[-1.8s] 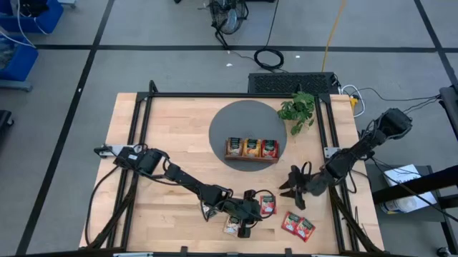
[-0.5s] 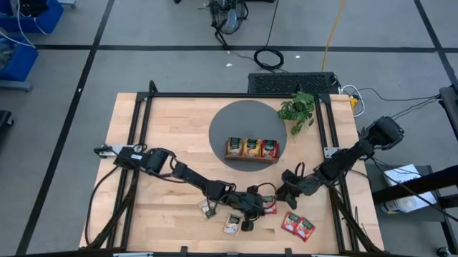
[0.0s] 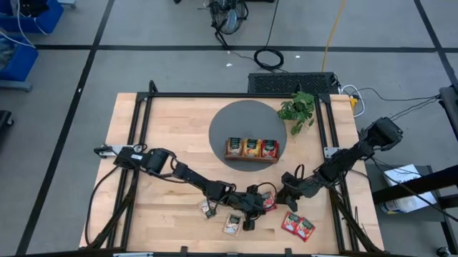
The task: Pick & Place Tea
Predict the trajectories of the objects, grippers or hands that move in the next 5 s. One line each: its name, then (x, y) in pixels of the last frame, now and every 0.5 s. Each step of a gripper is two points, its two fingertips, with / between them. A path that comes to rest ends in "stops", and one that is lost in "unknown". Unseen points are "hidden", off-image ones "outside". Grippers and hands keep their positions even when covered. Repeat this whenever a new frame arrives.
robot's left gripper: (263, 212)/(263, 213) (262, 210)/(262, 211) (262, 210)/(262, 211) (263, 211)/(263, 212) (263, 210)/(263, 212) (265, 218)/(264, 223) (263, 206)/(262, 215) (258, 194)/(258, 203) (260, 199)/(260, 209) (261, 198)/(261, 199) (257, 198)/(257, 198)
robot's right gripper: (280, 197)/(281, 193) (279, 195)/(280, 191) (282, 198)/(284, 193) (276, 198)/(278, 193) (275, 195)/(275, 195) (272, 193)/(272, 193) (276, 202)/(276, 202) (273, 202)/(273, 202) stops

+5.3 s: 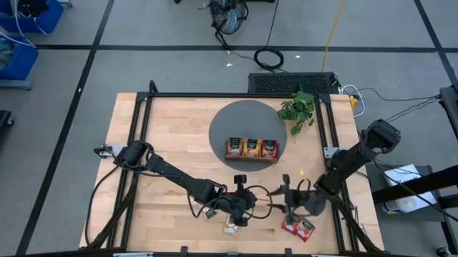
red tea packet: (263, 199) (262, 199) (263, 194) (271, 182) (273, 156) (271, 152) (270, 149) stops
robot's left gripper: (257, 198)/(257, 198) (257, 198)/(257, 198) (257, 196)/(257, 197) (244, 198)/(244, 207) (242, 225)/(242, 226) (242, 223)/(241, 224) (243, 222)/(242, 223) (243, 222)/(242, 223) (243, 222)/(242, 223) (243, 221)/(242, 223) (244, 217)/(244, 219)
robot's right gripper: (266, 205)/(266, 197) (263, 199)/(263, 192) (263, 198)/(263, 198) (271, 183)/(271, 183) (275, 155)/(275, 155) (272, 146)/(272, 146) (270, 148)/(270, 148) (270, 148)/(270, 148) (268, 148)/(270, 142) (268, 144)/(269, 142) (269, 143)/(269, 143)

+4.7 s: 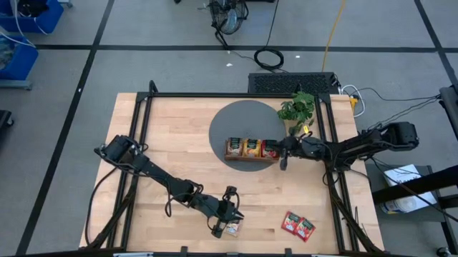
white tea packet: (234, 225) (234, 225) (234, 225) (233, 225) (233, 225) (233, 225) (233, 225) (233, 224) (238, 214) stops
robot's left gripper: (245, 217)/(244, 219) (244, 217)/(244, 219) (244, 217)/(244, 219) (241, 219)/(240, 221) (225, 226)/(225, 228) (228, 224)/(228, 226) (226, 231)/(226, 233) (229, 230)/(229, 231) (235, 214)/(235, 216) (241, 210)/(241, 212) (241, 209)/(241, 211)
robot's right gripper: (267, 143)/(267, 143) (267, 143)/(267, 143) (266, 167)/(266, 167) (258, 215)/(258, 215) (247, 218)/(247, 218) (251, 223)/(251, 223) (250, 221)/(250, 221) (250, 221)/(250, 221) (250, 221)/(250, 221) (249, 218)/(249, 218) (247, 226)/(247, 226)

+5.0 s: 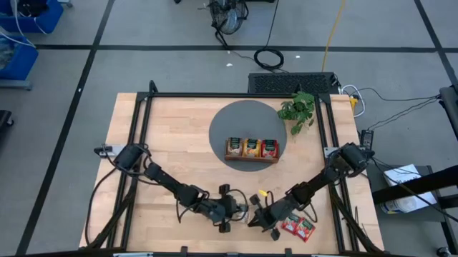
white tea packet: (240, 212) (240, 211) (240, 211) (240, 211) (240, 211) (240, 211) (241, 211) (241, 210) (237, 206) (233, 204) (229, 204)
robot's left gripper: (241, 209)/(241, 211) (240, 205)/(240, 207) (232, 194)/(233, 200) (229, 192)/(234, 204) (233, 197)/(237, 208) (231, 203)/(235, 215) (236, 205)/(237, 212) (238, 209)/(239, 210) (242, 209)/(243, 209) (234, 179)/(234, 180) (227, 200)/(227, 200)
robot's right gripper: (247, 226)/(247, 226) (246, 217)/(246, 217) (248, 216)/(248, 216) (249, 218)/(249, 218) (250, 217)/(250, 217) (249, 215)/(249, 215) (249, 215)/(249, 215) (246, 215)/(246, 215) (250, 226)/(250, 226) (249, 220)/(249, 220) (245, 204)/(245, 203)

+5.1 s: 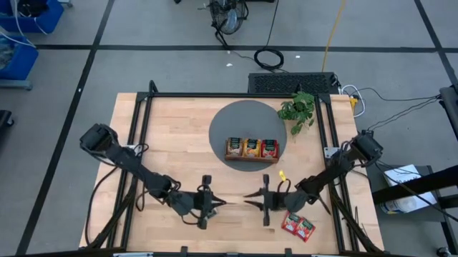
white tea packet: (228, 203) (232, 201) (233, 198) (234, 199) (234, 195) (236, 182) (237, 168) (235, 158) (235, 150) stops
robot's left gripper: (227, 202)/(227, 203) (231, 201)/(231, 201) (232, 198)/(232, 198) (233, 196)/(233, 197) (233, 196)/(233, 198) (226, 211)/(224, 218) (226, 235)/(226, 236) (230, 228)/(230, 230) (231, 227)/(230, 229) (230, 227)/(230, 229) (232, 224)/(232, 226)
robot's right gripper: (244, 201)/(244, 198) (240, 207)/(238, 197) (239, 207)/(238, 198) (238, 201)/(237, 197) (237, 199)/(237, 199) (239, 199)/(239, 199) (241, 181)/(241, 181) (240, 150)/(240, 150) stops

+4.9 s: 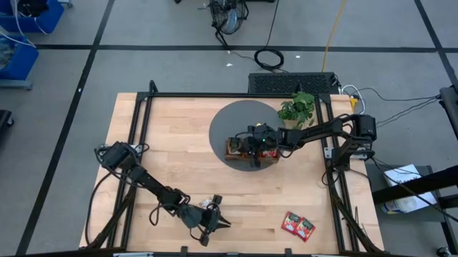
robot's left gripper: (232, 225)/(231, 227) (233, 223)/(232, 225) (232, 223)/(231, 225) (249, 220)/(249, 221) (253, 216)/(253, 217) (253, 215)/(253, 217) (255, 217)/(255, 218) (255, 222)/(254, 224) stops
robot's right gripper: (237, 149)/(237, 149) (235, 149)/(235, 144) (247, 180)/(247, 178) (270, 216)/(270, 216) (265, 214)/(265, 213) (264, 211)/(264, 211) (263, 211)/(263, 211) (269, 225)/(269, 225) (298, 228)/(298, 228) (293, 226)/(293, 226) (284, 223)/(284, 223)

